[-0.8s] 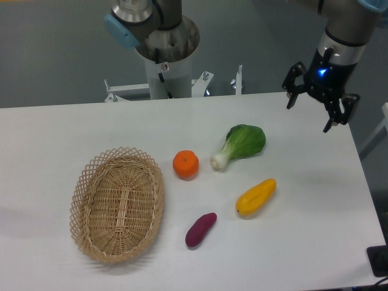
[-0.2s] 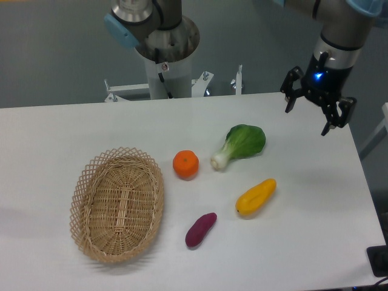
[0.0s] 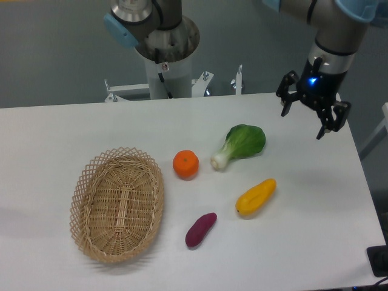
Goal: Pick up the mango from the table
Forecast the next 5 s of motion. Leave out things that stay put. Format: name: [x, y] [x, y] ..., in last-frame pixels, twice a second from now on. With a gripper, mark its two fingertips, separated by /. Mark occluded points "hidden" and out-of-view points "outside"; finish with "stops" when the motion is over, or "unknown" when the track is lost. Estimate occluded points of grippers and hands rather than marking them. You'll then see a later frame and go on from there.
yellow mango: [256, 197] [256, 197] [256, 197] [256, 197] [256, 197] [256, 197] [256, 197] [256, 196] [256, 195] [261, 194] [268, 185]
gripper: [319, 136]/[286, 115] [301, 158]/[271, 137] [275, 182]/[245, 163] [278, 193]/[249, 174] [267, 200]/[242, 180] [266, 198]/[241, 178] [267, 203]/[242, 184] [260, 203]/[242, 189] [261, 202]/[249, 193] [267, 200]/[253, 192] [277, 187]/[259, 180]

